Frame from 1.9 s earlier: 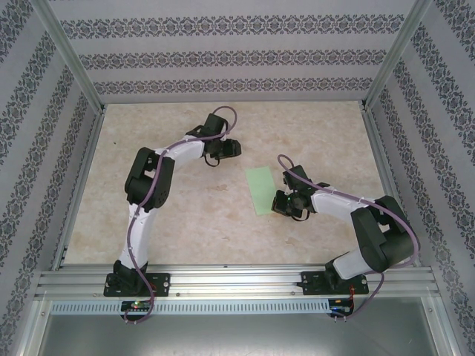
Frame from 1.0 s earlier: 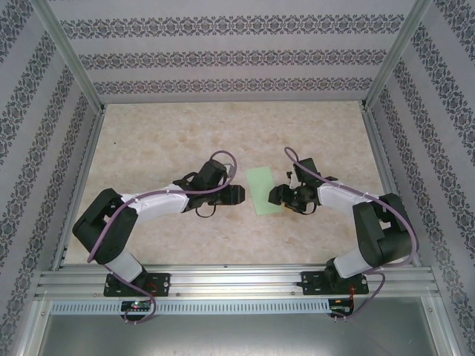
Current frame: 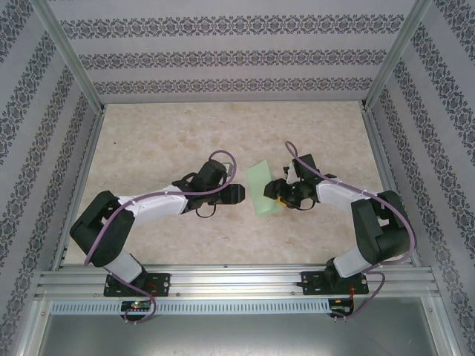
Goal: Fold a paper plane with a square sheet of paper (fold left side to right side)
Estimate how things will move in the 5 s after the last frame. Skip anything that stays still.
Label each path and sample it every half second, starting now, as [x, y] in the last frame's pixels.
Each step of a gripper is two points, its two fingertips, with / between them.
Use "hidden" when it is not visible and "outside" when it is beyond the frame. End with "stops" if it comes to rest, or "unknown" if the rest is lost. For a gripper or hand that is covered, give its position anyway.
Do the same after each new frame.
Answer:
light green paper sheet: [263, 188] [263, 188] [263, 185] [263, 184] [255, 187] [252, 191] stops
robot's left gripper: [231, 195]/[242, 194] [233, 197]/[245, 199] [222, 185]/[236, 188] [213, 185]/[227, 189] [211, 185]/[225, 189] [210, 192]/[224, 197] [231, 204]/[243, 212] [251, 206]/[265, 219] [254, 204]/[268, 218] [257, 210]/[261, 214] [261, 210]/[262, 210]
robot's right gripper: [264, 195]/[275, 201] [262, 188]/[268, 191] [262, 186]/[262, 186] [252, 185]/[253, 185] [247, 186]/[247, 186] [248, 188]/[253, 191] [254, 181]/[258, 183] stops

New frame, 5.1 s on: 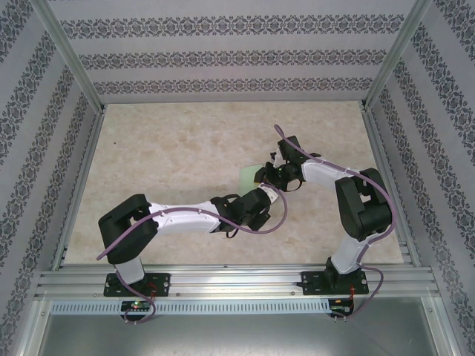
robot's left gripper: [261, 211]/[261, 211] [254, 205]/[263, 214] [252, 198]/[269, 213] [250, 199]/[264, 212] [253, 205]/[257, 209] [257, 208]/[258, 208] [255, 207]/[256, 207] [250, 203]/[251, 204] [247, 201]/[247, 201] [242, 198]/[243, 199] [244, 196]/[244, 196]
robot's right gripper: [254, 183]/[259, 186] [254, 183]/[258, 186] [254, 183]/[258, 186] [254, 182]/[258, 185] [254, 182]/[258, 185] [253, 181]/[258, 185] [269, 169]/[277, 176] [269, 208]/[269, 208] [261, 213]/[261, 213] stops

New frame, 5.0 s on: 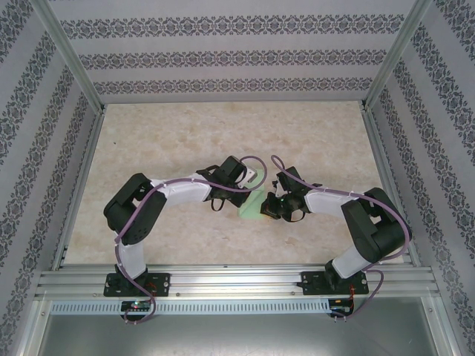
robot's right gripper: [261, 214]/[261, 214] [261, 214]/[261, 214] [260, 214]/[260, 214] [260, 214]/[260, 214] [260, 214]/[260, 214] [260, 214]/[261, 214] [260, 212]/[263, 213] [258, 195]/[259, 196] [251, 193]/[252, 194] stops

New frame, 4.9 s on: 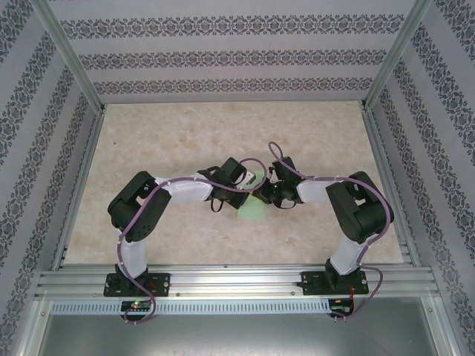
robot's left gripper: [242, 198]/[243, 199] [242, 187]/[248, 191] [247, 208]/[252, 210] [245, 211]/[250, 213] [244, 211]/[250, 213] [244, 212]/[249, 214] [242, 217]/[246, 218] [238, 223]/[242, 225] [238, 206]/[242, 207] [241, 215]/[246, 216] [241, 217]/[245, 218]

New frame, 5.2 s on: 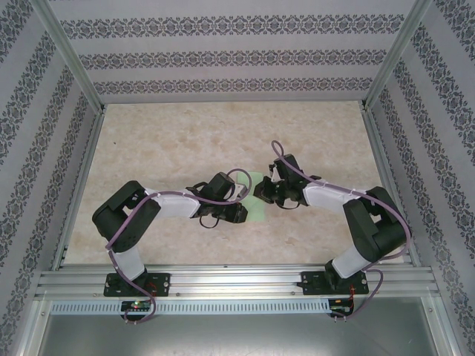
robot's left gripper: [242, 217]/[245, 218] [242, 217]/[245, 218] [242, 217]/[245, 218] [242, 217]/[245, 218] [241, 217]/[245, 218] [241, 217]/[245, 218] [236, 220]/[240, 221] [224, 211]/[235, 212] [234, 196]/[246, 195] [245, 195]/[247, 195] [240, 193]/[241, 193]
robot's right gripper: [253, 195]/[254, 196] [247, 208]/[247, 208] [247, 208]/[248, 209] [254, 201]/[255, 201] [258, 197]/[259, 197] [260, 196]/[261, 197] [260, 195]/[261, 195] [260, 189]/[265, 191] [275, 185]/[287, 190] [269, 192]/[280, 199] [255, 192]/[266, 199]

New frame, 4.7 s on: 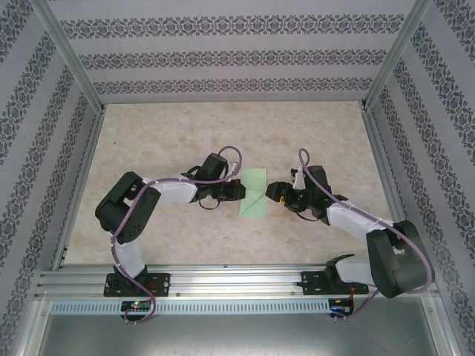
light green paper sheet: [253, 193] [252, 193] [252, 191] [252, 191] [252, 187] [253, 153] [247, 145] [247, 146] [238, 151] [231, 168] [231, 186]
robot's left gripper: [245, 195]/[245, 195] [240, 193]/[241, 193] [232, 192]/[240, 190] [219, 197]/[231, 195] [210, 203]/[227, 198] [219, 172]/[228, 169] [241, 166]/[245, 163] [244, 164]/[244, 163] [239, 169]/[239, 169] [220, 184]/[220, 184] [222, 197]/[227, 200]
robot's right gripper: [265, 193]/[276, 200] [251, 188]/[261, 194] [250, 191]/[255, 194] [250, 188]/[253, 190] [252, 180]/[252, 180] [260, 149]/[260, 149] [253, 145]/[253, 145] [252, 145]/[253, 145] [274, 144]/[283, 146] [301, 159]/[321, 171] [308, 166]/[329, 180]

